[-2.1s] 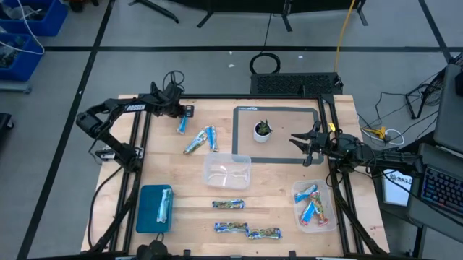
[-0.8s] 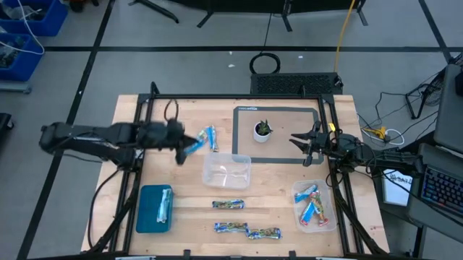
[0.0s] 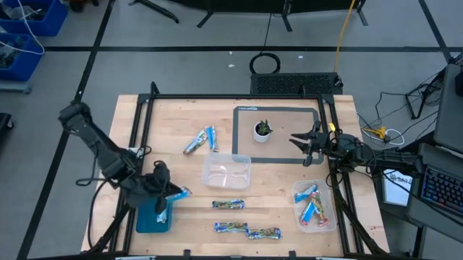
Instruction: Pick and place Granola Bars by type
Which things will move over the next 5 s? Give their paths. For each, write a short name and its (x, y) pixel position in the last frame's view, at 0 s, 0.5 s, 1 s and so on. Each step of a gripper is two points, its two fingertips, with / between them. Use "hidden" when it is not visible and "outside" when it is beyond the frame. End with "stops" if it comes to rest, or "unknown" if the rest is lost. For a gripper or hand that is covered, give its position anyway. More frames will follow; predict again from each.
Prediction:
blue granola bar: (177, 195) (170, 196) (162, 207) (154, 208) (153, 207) hidden hidden (153, 207) stops
robot's left gripper: (182, 191)/(182, 191) (175, 189)/(175, 189) (168, 195)/(168, 195) (159, 194)/(159, 194) (152, 200)/(152, 200) (148, 197)/(150, 197) (160, 178)/(161, 179) (176, 141)/(179, 143) (167, 126)/(176, 133) (178, 126)/(186, 133) (182, 133)/(189, 141)

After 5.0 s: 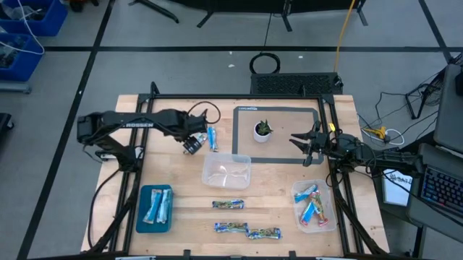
robot's left gripper: (182, 133)/(189, 141) (182, 132)/(189, 140) (190, 130)/(194, 138) (191, 138)/(193, 147) (183, 142)/(187, 149) (182, 146)/(186, 154) (180, 144)/(185, 152) (184, 146)/(189, 153) (185, 145)/(191, 152) (188, 147)/(191, 151) (191, 146)/(192, 147)

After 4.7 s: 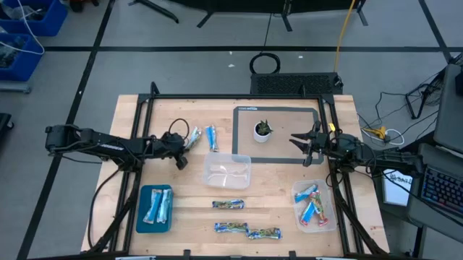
silver and blue granola bar: (192, 139) (194, 135) (187, 160) (164, 188) (147, 210) (154, 208) stops
robot's left gripper: (189, 148)/(190, 149) (190, 145)/(191, 146) (182, 172)/(183, 172) (164, 208)/(165, 208) (146, 221)/(147, 222) (151, 221)/(151, 222) (151, 219)/(154, 222) (176, 186)/(180, 192) (186, 145)/(192, 149) (172, 133)/(177, 136) (177, 141)/(181, 145)

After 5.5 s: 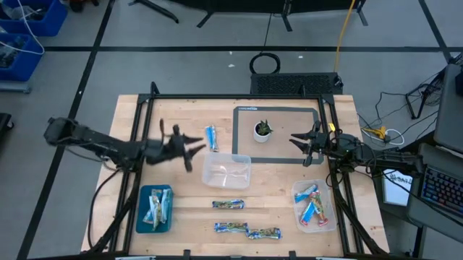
blue granola bar: (212, 139) (212, 139) (212, 139) (212, 139) (213, 139) (215, 139) (215, 140) (213, 140) (207, 138) (203, 137) (201, 136)
robot's left gripper: (204, 138)/(206, 144) (200, 113)/(203, 116) (198, 120)/(202, 122) (203, 126)/(206, 128) (206, 130)/(210, 132) (214, 133)/(217, 135) (215, 136)/(218, 138) (212, 136)/(216, 139) (202, 136)/(206, 139) (194, 134)/(198, 137) (196, 136)/(196, 136)

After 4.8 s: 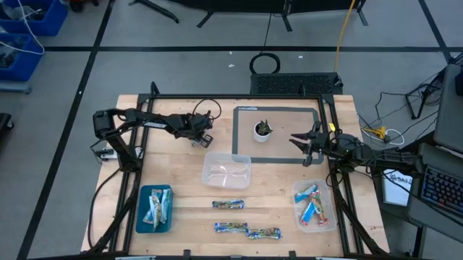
blue granola bar: (201, 136) (201, 136) (201, 136) (196, 129) (190, 121) (180, 117) (172, 118) (167, 119) (161, 120) (160, 134) (164, 156)
robot's left gripper: (195, 135)/(197, 137) (196, 136)/(196, 136) (196, 136)/(197, 136) (196, 136)/(197, 136) (195, 122)/(195, 122) (179, 113)/(179, 114) (175, 111)/(175, 111) (173, 103)/(173, 103) (160, 112)/(160, 112) (167, 125)/(167, 125) (169, 155)/(169, 155)

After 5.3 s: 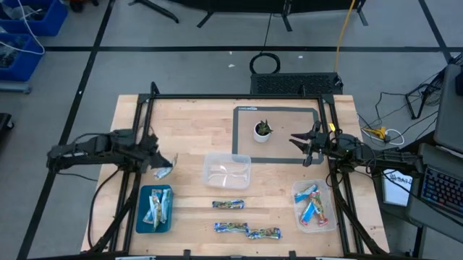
blue granola bar: (166, 169) (166, 180) (156, 199) (160, 204) (163, 204) stops
robot's left gripper: (172, 166)/(172, 166) (175, 180)/(175, 180) (159, 191)/(159, 191) (155, 203)/(155, 203) (160, 203)/(161, 204) (161, 203)/(163, 203) (174, 170)/(177, 174) (166, 137)/(167, 137) (168, 143)/(169, 143) (182, 174)/(182, 174) (193, 161)/(193, 161)

